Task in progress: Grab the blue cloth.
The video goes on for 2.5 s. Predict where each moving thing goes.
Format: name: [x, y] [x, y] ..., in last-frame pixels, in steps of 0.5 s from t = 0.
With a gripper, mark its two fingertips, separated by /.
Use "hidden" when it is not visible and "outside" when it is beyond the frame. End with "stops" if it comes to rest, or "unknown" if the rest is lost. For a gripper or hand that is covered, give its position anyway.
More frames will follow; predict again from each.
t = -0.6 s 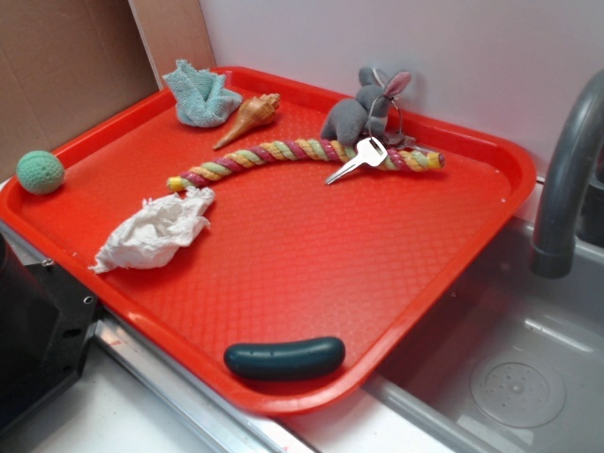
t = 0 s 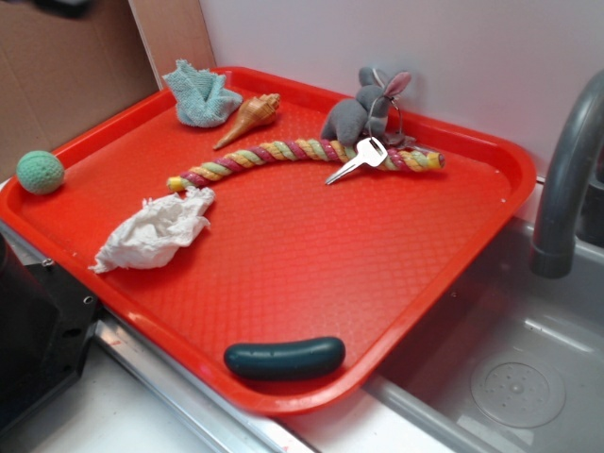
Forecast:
robot's right gripper: [28, 11]/[81, 22] [123, 62]/[189, 53] [135, 73]/[199, 63] [177, 99]/[233, 84] [178, 99]/[229, 86] [193, 114]/[223, 109]

